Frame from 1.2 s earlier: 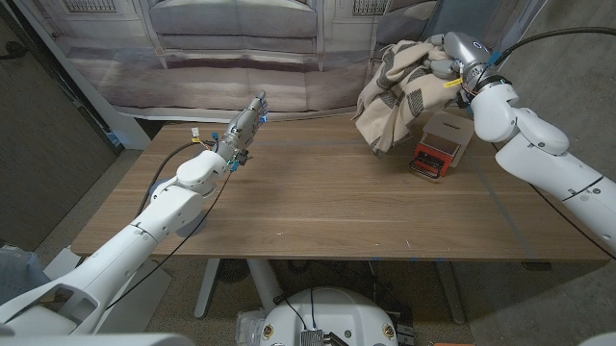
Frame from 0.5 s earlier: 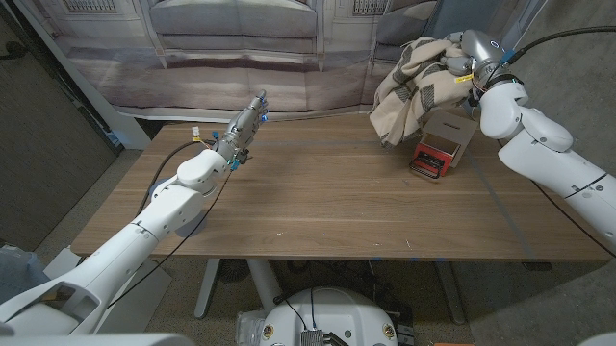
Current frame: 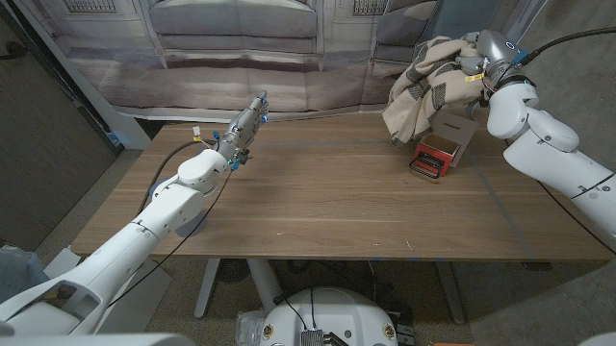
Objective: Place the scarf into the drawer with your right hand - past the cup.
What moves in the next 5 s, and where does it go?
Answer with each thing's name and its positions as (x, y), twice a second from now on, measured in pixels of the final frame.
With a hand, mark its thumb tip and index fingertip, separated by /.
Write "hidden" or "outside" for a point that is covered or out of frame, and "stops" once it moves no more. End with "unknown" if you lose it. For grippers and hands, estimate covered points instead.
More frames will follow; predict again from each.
beige plaid scarf: (432, 86) (442, 88) (450, 91) (453, 96) (453, 103) (449, 110) (445, 121) (443, 129) (441, 133) stops
right robot hand: (453, 62)/(450, 44) (467, 64)/(467, 46) (476, 68)/(477, 50) (477, 73)/(479, 56) (475, 80)/(478, 63) (471, 89)/(473, 74) (465, 107)/(468, 94) (457, 121)/(459, 107) (449, 130)/(450, 115) (440, 133)/(442, 115) (436, 134)/(438, 116)

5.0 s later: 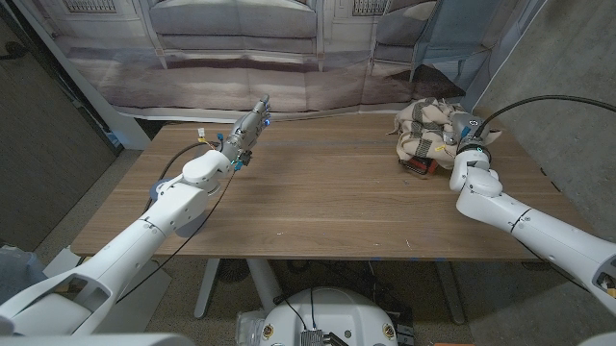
right robot hand: (436, 134)/(438, 116) (434, 136)/(438, 118) (434, 134)/(438, 117) (431, 129)/(441, 112) (428, 127)/(442, 107) (426, 126)/(443, 104) (423, 120)/(443, 102) (424, 113)/(446, 96) (424, 102)/(449, 84) (430, 86)/(454, 68) (433, 70)/(459, 53)

